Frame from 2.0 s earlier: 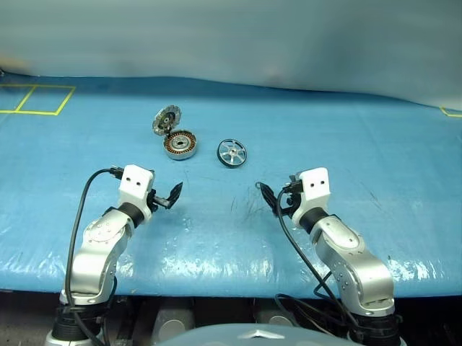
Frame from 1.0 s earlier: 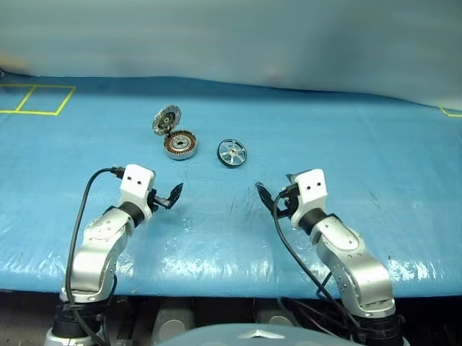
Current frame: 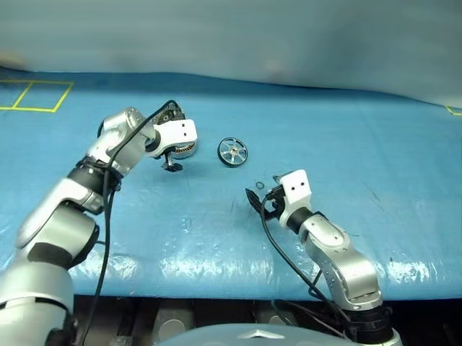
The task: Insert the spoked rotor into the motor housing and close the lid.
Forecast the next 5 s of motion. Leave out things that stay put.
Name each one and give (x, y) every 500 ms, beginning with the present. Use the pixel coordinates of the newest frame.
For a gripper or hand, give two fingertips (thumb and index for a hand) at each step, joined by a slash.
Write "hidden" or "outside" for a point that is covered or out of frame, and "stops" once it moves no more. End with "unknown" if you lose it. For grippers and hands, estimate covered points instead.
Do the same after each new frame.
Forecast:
round motor housing with copper coils: (180, 144) (180, 144) (180, 144) (180, 144) (183, 156) (189, 173) (197, 194) (201, 203) (209, 204) (268, 145) (282, 156)
round grey motor lid: (167, 120) hidden hidden hidden hidden hidden (196, 173) (198, 171) (209, 170) (294, 110) (313, 132)
left gripper: (180, 141)/(182, 168) (184, 136)/(180, 162) (185, 136)/(180, 160) (186, 142)/(183, 160) (187, 151)/(184, 167) (192, 170)/(188, 185) (199, 192)/(195, 207) (203, 200)/(198, 217) (206, 192)/(199, 226) (212, 187)/(209, 221) (205, 190)/(220, 216)
right gripper: (245, 188)/(274, 176) (241, 190)/(267, 177) (240, 193)/(266, 180) (240, 189)/(267, 178) (240, 189)/(267, 178) (237, 189)/(264, 178) (233, 192)/(259, 181) (232, 194)/(258, 182) (232, 195)/(258, 182) (232, 196)/(256, 183) (243, 193)/(268, 180)
human hand: outside outside outside outside outside outside (359, 173)/(349, 172) (226, 163)/(218, 153) (199, 169)/(195, 161) (300, 116)/(305, 108) (384, 245)/(375, 223)

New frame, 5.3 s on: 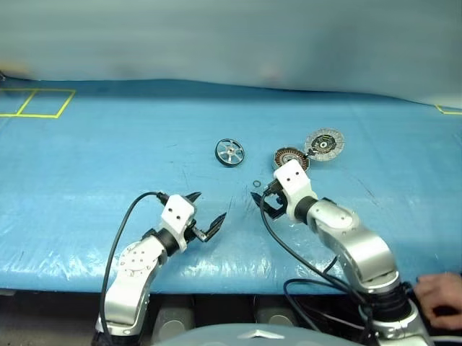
round motor housing with copper coils: (291, 162) (291, 163) (291, 164) (291, 164) (294, 189) (273, 207) (229, 205) (209, 203) stops
round grey motor lid: (325, 145) (325, 145) (326, 145) (327, 146) (324, 164) (297, 177) (245, 171) (219, 165) (213, 164) stops
left gripper: (201, 192)/(227, 213) (200, 197)/(227, 216) (202, 197)/(229, 216) (204, 198)/(231, 217) (188, 190)/(215, 207) (171, 184)/(199, 198) (157, 187)/(186, 200) (161, 187)/(190, 200) (166, 190)/(193, 204) (170, 190)/(198, 207) (186, 202)/(211, 224)
right gripper: (250, 192)/(274, 178) (263, 181)/(281, 167) (272, 178)/(285, 166) (281, 174)/(288, 164) (281, 201)/(288, 190) (264, 223)/(269, 209) (230, 224)/(231, 210) (214, 221)/(213, 207) (214, 227)/(212, 195) (220, 226)/(221, 183) (257, 182)/(284, 171)

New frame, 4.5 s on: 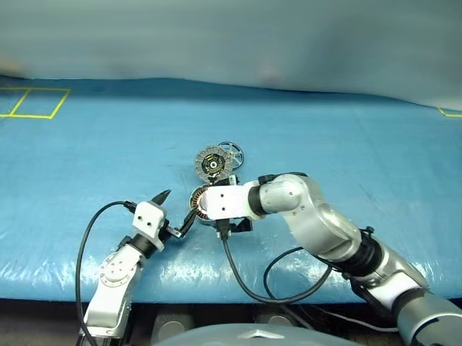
small dark ring washer: hidden (258, 185) hidden hidden (249, 177) (200, 201) (203, 201) (206, 201) stops
left gripper: (170, 190)/(198, 207) (186, 202)/(211, 224) (186, 205)/(213, 226) (191, 204)/(218, 225) (188, 205)/(214, 226) (181, 208)/(208, 226) (182, 207)/(209, 225) (184, 206)/(210, 225) (186, 205)/(212, 225) stops
right gripper: (220, 226)/(221, 183) (257, 182)/(284, 171) (241, 187)/(264, 180) (254, 187)/(261, 184) (245, 177)/(254, 172) (199, 203)/(204, 197) (200, 203)/(205, 197) (204, 203)/(209, 198) stops

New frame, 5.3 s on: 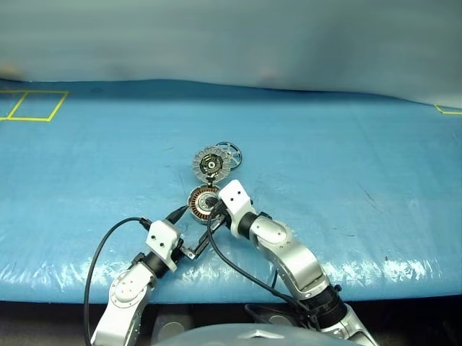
spoked metal rotor: (231, 154) (231, 154) (231, 154) (231, 154) (231, 154) (245, 156) (262, 158) (271, 165) (243, 188) (208, 203) (210, 200)
right gripper: (206, 202)/(209, 198) (206, 203)/(209, 199) (212, 202)/(215, 199) (248, 167)/(253, 159) (229, 159)/(235, 152) (240, 163)/(247, 154) (256, 166)/(263, 156) (264, 173)/(272, 162) (241, 194)/(245, 182) (208, 208)/(210, 195) (209, 205)/(211, 192)

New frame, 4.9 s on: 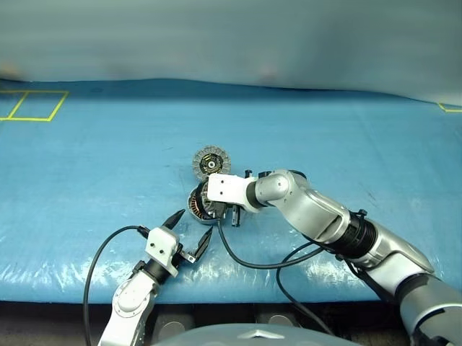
round grey motor lid: (212, 164) (212, 164) (212, 164) (212, 164) (212, 164) (212, 164) (212, 164) (212, 164) (210, 173) (208, 187) (206, 201)
right gripper: (209, 205)/(211, 192) (211, 205)/(213, 191) (212, 204)/(214, 190) (212, 203)/(214, 189) (206, 199)/(209, 189) (201, 203)/(207, 194) (214, 189)/(220, 178) (225, 160)/(230, 151) (217, 158)/(221, 152) (206, 179)/(209, 174) (195, 205)/(197, 200)

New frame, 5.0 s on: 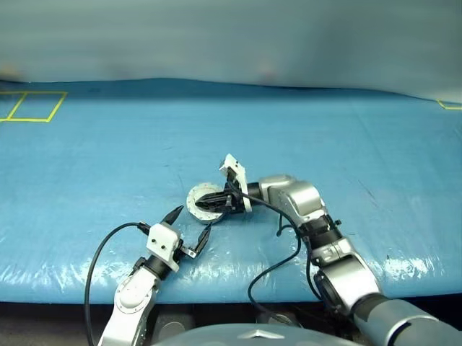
left gripper: (183, 205)/(212, 223) (185, 208)/(213, 226) (187, 207)/(214, 226) (186, 208)/(213, 227) (184, 209)/(212, 227) (182, 210)/(210, 228) (184, 204)/(206, 218) (188, 194)/(200, 202) (191, 184)/(194, 187) (197, 185)/(200, 187) (200, 187)/(203, 190)
right gripper: (195, 205)/(197, 200) (196, 206)/(199, 201) (204, 202)/(219, 185) (198, 211)/(220, 187) (197, 209)/(219, 188) (197, 207)/(218, 189) (197, 206)/(218, 189) (197, 206)/(218, 188) (197, 205)/(219, 187) (198, 205)/(219, 187) (201, 205)/(224, 185)

